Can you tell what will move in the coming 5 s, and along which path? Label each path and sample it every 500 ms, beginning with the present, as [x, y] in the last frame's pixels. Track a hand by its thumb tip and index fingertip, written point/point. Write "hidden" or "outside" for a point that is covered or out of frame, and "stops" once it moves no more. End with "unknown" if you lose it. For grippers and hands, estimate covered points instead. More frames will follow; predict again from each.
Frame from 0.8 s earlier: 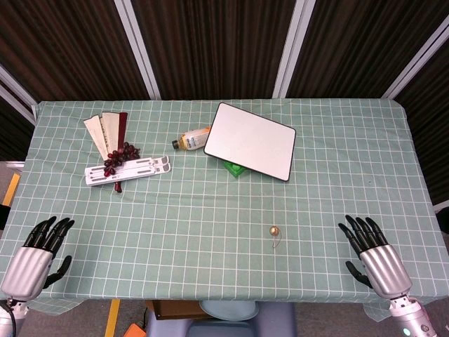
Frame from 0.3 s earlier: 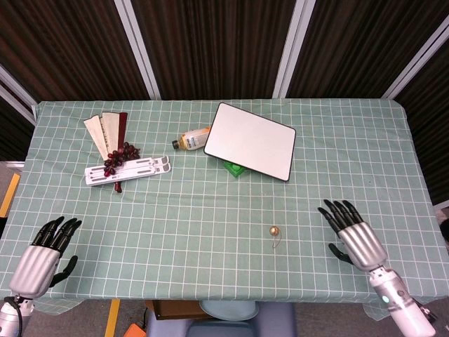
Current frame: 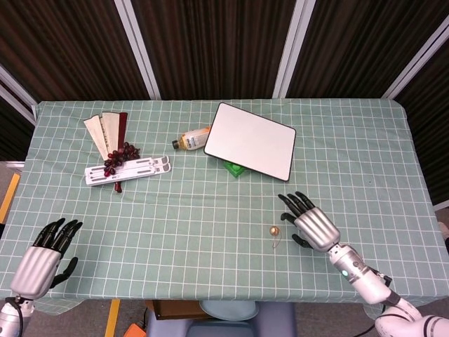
small gold bell with string: [274, 232] [274, 232] [274, 231] [274, 231] [275, 230] [287, 220] [291, 223] [282, 228] [277, 232] stops
right robot hand: [293, 236]/[282, 219] [283, 233]/[277, 223] [276, 231]/[273, 226] [274, 231]/[272, 227] [274, 231]/[272, 227] [286, 221]/[284, 217] [289, 223]/[288, 219] [281, 228]/[279, 224] [277, 232]/[275, 228] [276, 232]/[275, 228] [289, 230]/[277, 207]

